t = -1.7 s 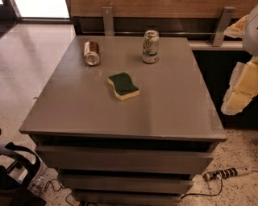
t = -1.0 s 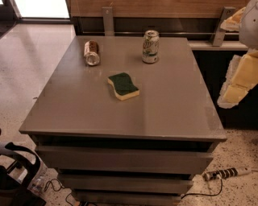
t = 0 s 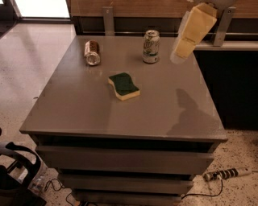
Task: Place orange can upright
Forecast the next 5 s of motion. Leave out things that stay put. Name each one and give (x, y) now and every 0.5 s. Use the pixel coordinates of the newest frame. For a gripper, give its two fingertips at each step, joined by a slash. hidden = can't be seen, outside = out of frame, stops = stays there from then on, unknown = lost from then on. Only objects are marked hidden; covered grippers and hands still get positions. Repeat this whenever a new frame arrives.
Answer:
robot gripper: (175, 61)/(183, 0) (154, 43)/(170, 0) (139, 39)/(161, 0) (125, 42)/(154, 0) (112, 45)/(146, 0) (108, 38)/(145, 0) (104, 33)/(140, 0) (98, 30)/(133, 0) (92, 33)/(127, 0) (87, 36)/(124, 5) (82, 37)/(123, 11)

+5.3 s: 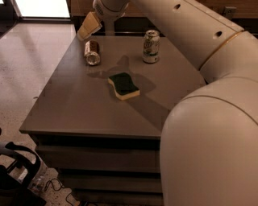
robot gripper: (80, 38)/(122, 14) (78, 40)/(121, 17) (77, 39)/(121, 18) (74, 34)/(121, 21) (72, 35)/(118, 24) (72, 38)/(116, 25) (73, 39)/(117, 27) (73, 41)/(117, 29) (73, 44)/(116, 33) (72, 46)/(114, 36) (70, 48)/(113, 41)

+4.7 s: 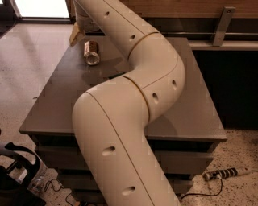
orange can: (92, 53) (92, 53) (92, 53) (92, 53) (92, 53) (92, 53) (91, 53) (91, 52) (91, 52) (91, 49) (91, 43)
robot gripper: (71, 46)/(114, 37) (70, 49)/(112, 43) (69, 52)/(110, 48) (69, 54)/(110, 51) (69, 55)/(109, 53) (71, 55)/(108, 54) (78, 56)/(103, 54) (82, 57)/(100, 54) (82, 56)/(99, 54) (82, 54)/(99, 51) (83, 48)/(100, 45)

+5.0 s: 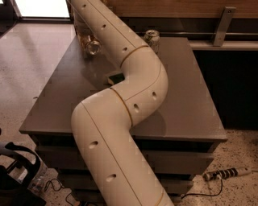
orange can: (91, 43) (94, 35) (96, 28) (98, 22) (97, 25) (96, 29) (94, 29) (93, 31) (94, 35) (93, 38) (92, 41)
robot gripper: (83, 48)/(100, 45) (85, 40)/(103, 37) (88, 33)/(106, 29) (90, 29)/(108, 22) (90, 34)/(106, 25) (89, 38)/(103, 29) (89, 39)/(102, 30) (89, 41)/(101, 31) (90, 45)/(101, 34) (89, 48)/(100, 37) (88, 51)/(99, 40)

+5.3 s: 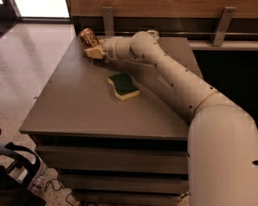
orange can: (91, 43) (91, 44) (91, 44) (91, 44) (91, 42) (91, 38) (92, 35) (91, 34) (91, 33) (91, 35) (92, 40)
robot gripper: (87, 53)/(98, 42) (87, 53)/(98, 43) (87, 54)/(98, 43) (87, 54)/(98, 43) (87, 52)/(99, 41) (87, 49)/(99, 39) (87, 46)/(99, 36) (87, 45)/(99, 35) (87, 44)/(99, 34) (88, 45)/(99, 35) (89, 50)/(100, 40)

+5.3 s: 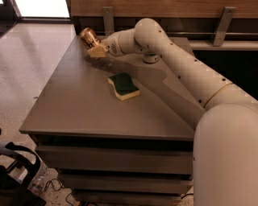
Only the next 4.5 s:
orange can: (92, 43) (93, 47) stops
robot gripper: (89, 54)/(100, 43) (89, 57)/(101, 47) stops

